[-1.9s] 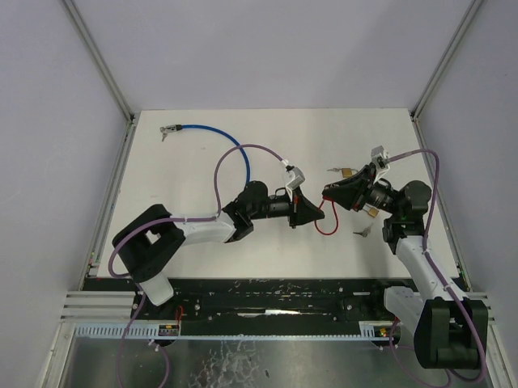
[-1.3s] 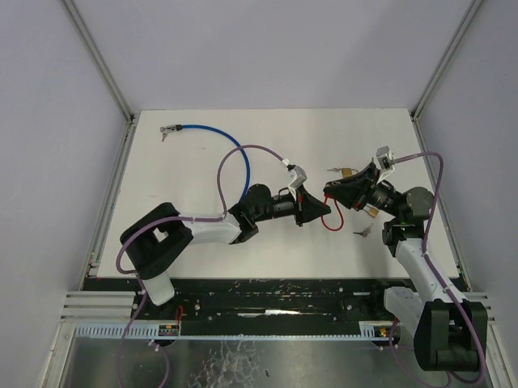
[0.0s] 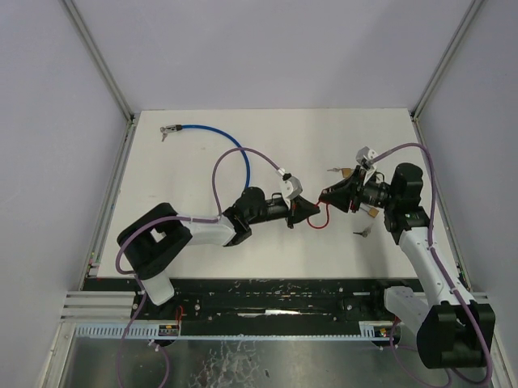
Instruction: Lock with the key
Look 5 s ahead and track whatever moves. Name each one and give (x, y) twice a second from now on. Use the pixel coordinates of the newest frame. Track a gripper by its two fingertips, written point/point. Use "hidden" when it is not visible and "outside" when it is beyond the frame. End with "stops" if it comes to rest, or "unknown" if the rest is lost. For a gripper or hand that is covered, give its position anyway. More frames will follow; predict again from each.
red cable padlock: (319, 213) (313, 213) (302, 213) (307, 213) (308, 213) (309, 217) (310, 222) (308, 231) (299, 237) (300, 239) (300, 242)
small silver key: hidden (320, 197) (311, 202) (317, 206) (319, 207) (321, 211) (322, 218) (324, 227) (317, 231) (317, 233) (318, 235)
robot's left gripper: (318, 206)/(319, 207) (311, 211)/(311, 212) (297, 213)/(297, 214) (300, 211)/(301, 213) (301, 214)/(301, 215) (301, 214)/(301, 215) (302, 224)/(302, 225) (302, 232)/(302, 234) (296, 240)/(296, 241) (298, 243)/(298, 244) (299, 245)/(299, 246)
robot's right gripper: (321, 196)/(324, 191) (325, 203)/(334, 183) (324, 204)/(331, 193) (319, 207)/(324, 201) (320, 204)/(323, 202) (320, 204)/(320, 204) (322, 217)/(322, 217) (325, 230)/(325, 228) (327, 248)/(323, 222) (321, 244)/(319, 224) (319, 232)/(319, 226)

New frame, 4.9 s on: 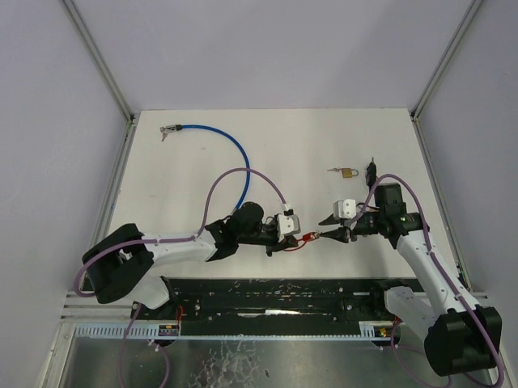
red cable padlock: (300, 242) (300, 242) (302, 240) (301, 237) (300, 231) (300, 231) (301, 233) (301, 233) stops
robot's left gripper: (299, 245)/(299, 246) (299, 245)/(299, 246) (299, 245)/(299, 247) (297, 239)/(297, 240) (291, 230)/(291, 232) (289, 232)/(289, 233) (290, 233)/(290, 234) stops
robot's right gripper: (319, 234)/(318, 225) (320, 236)/(320, 236) (323, 233)/(323, 233) (326, 234)/(326, 230) (322, 239)/(322, 224) (317, 219)/(318, 208) (318, 226)/(319, 216) (314, 229)/(314, 223) (312, 229)/(312, 227) (313, 229)/(313, 229) (315, 235)/(315, 235)

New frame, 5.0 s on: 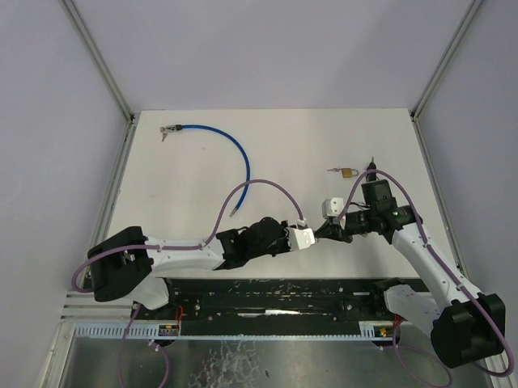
robot's left gripper: (293, 235)/(293, 236) (293, 238)/(294, 239) (294, 239)/(294, 240) (294, 239)/(294, 240) (295, 241)/(295, 242) (298, 245)/(299, 247) (298, 248)/(298, 249) (300, 247)/(301, 248) (301, 245)/(301, 246) (298, 246)/(298, 247) (302, 251)/(302, 252)
robot's right gripper: (315, 235)/(315, 234) (318, 241)/(317, 234) (319, 242)/(318, 232) (319, 237)/(318, 233) (319, 240)/(319, 240) (322, 240)/(322, 240) (321, 242)/(321, 242) (322, 242)/(322, 242) (324, 241)/(324, 241) (325, 251)/(322, 227) (323, 255)/(319, 232)

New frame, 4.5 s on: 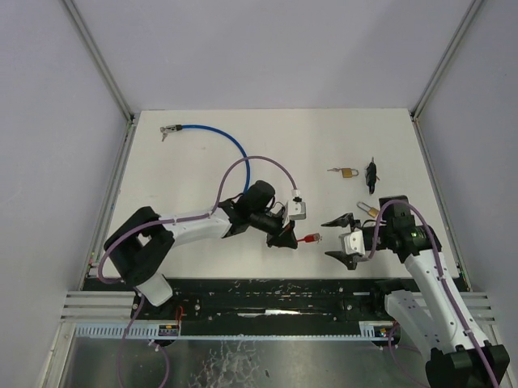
robot's left gripper: (298, 246)/(298, 247) (302, 251)/(302, 252) (304, 249)/(304, 250) (304, 249)/(304, 250) (303, 239)/(304, 246) (289, 222)/(296, 250) (308, 231)/(311, 246) (312, 240)/(312, 241) (304, 240)/(304, 241) (301, 243)/(301, 244) (302, 247)/(302, 248)
robot's right gripper: (325, 252)/(321, 226) (323, 255)/(319, 233) (319, 247)/(318, 238) (317, 245)/(316, 239) (315, 241)/(314, 235) (316, 237)/(316, 232) (317, 237)/(317, 232) (317, 238)/(317, 231) (323, 242)/(323, 218) (323, 243)/(320, 221) (321, 238)/(320, 228)

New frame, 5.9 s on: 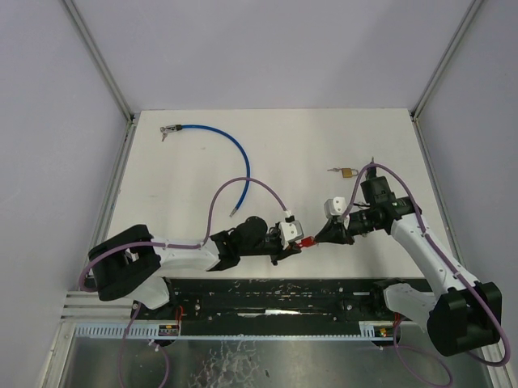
robot's left gripper: (302, 250)/(302, 251) (303, 251)/(303, 252) (293, 250)/(294, 252) (290, 252)/(291, 253) (294, 253)/(295, 255) (296, 253)/(296, 254) (297, 252)/(298, 253) (297, 253)/(297, 254) (298, 249)/(298, 250) (295, 248)/(295, 249) (299, 254)/(300, 255)
robot's right gripper: (315, 240)/(315, 239) (319, 242)/(319, 242) (326, 235)/(326, 235) (322, 246)/(320, 236) (317, 248)/(316, 237) (314, 248)/(313, 238) (313, 243)/(312, 238) (312, 240)/(312, 240) (316, 239)/(316, 239) stops

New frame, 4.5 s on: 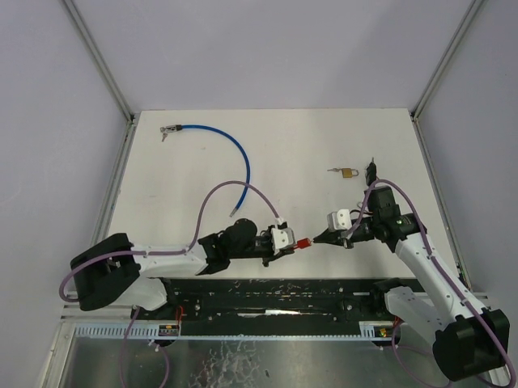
red cable padlock: (295, 246) (297, 247) (297, 243) (303, 250) (297, 250) (285, 233) (288, 199) (299, 176) (304, 176) stops
small silver key: (312, 241) (314, 242) (314, 241) (317, 240) (315, 238) (319, 222) (320, 201) (313, 174) stops
robot's left gripper: (294, 250)/(294, 251) (299, 256)/(299, 257) (295, 251)/(295, 253) (299, 252)/(300, 253) (288, 240)/(288, 241) (279, 234)/(279, 235) (289, 205)/(290, 205) (293, 170)/(297, 170) (271, 157)/(289, 157) (239, 171)/(264, 178) (236, 191)/(256, 196)
robot's right gripper: (314, 240)/(314, 240) (317, 243)/(317, 243) (315, 243)/(315, 243) (318, 238)/(318, 238) (317, 235)/(317, 235) (323, 222)/(323, 222) (326, 202)/(326, 202) (316, 168)/(316, 168) (313, 165)/(318, 161) (323, 187)/(337, 164) (323, 211)/(333, 185)

